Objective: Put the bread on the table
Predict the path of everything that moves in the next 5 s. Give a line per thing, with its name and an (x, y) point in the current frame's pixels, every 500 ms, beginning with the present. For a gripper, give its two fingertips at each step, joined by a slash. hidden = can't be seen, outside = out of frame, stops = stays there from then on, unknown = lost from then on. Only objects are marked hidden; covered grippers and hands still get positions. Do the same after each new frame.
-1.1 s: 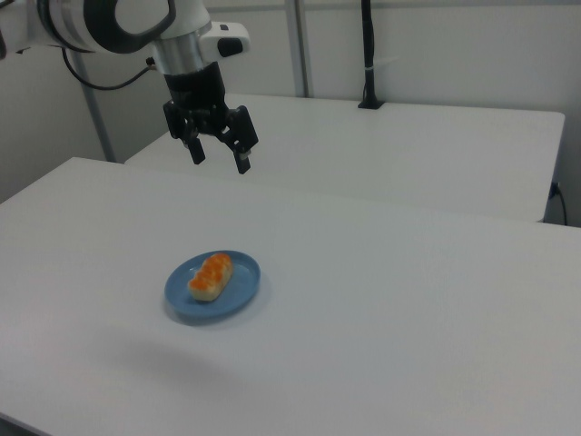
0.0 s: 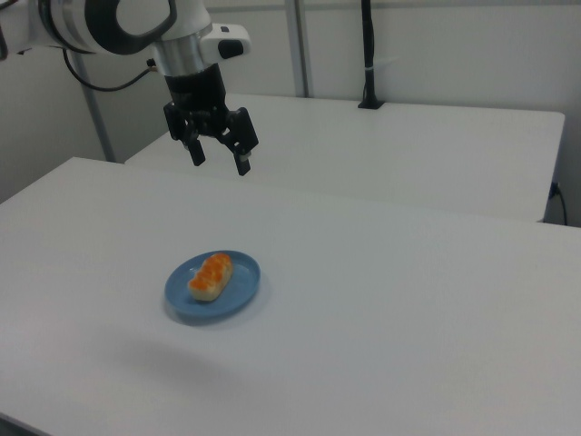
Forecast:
orange-topped bread loaf: (211, 277) (211, 277) (211, 277) (211, 277) (211, 277) (211, 277) (209, 276) (207, 276) (189, 268) (153, 253) (121, 240)
gripper: (245, 172)/(204, 164) (246, 174)/(205, 166) (246, 174)/(204, 166) (247, 187)/(203, 181) (252, 222)/(209, 215) (232, 251)/(193, 245) (225, 270)/(191, 261) (215, 280)/(194, 274) (210, 268)/(204, 267) (168, 233)/(162, 231) (123, 245)/(118, 244)

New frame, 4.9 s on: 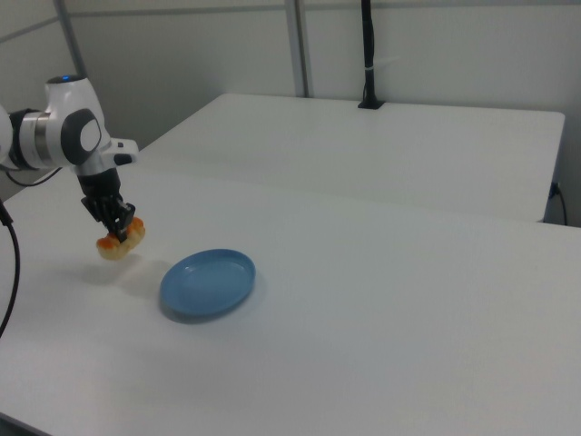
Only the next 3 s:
orange-topped bread loaf: (121, 239) (125, 250) (127, 254) stops
gripper: (123, 241)/(118, 239) (128, 252)/(121, 250) (140, 251)/(115, 244) (148, 240)/(121, 233) (195, 188)/(170, 180) (241, 168)/(205, 159) (252, 166)/(213, 158)

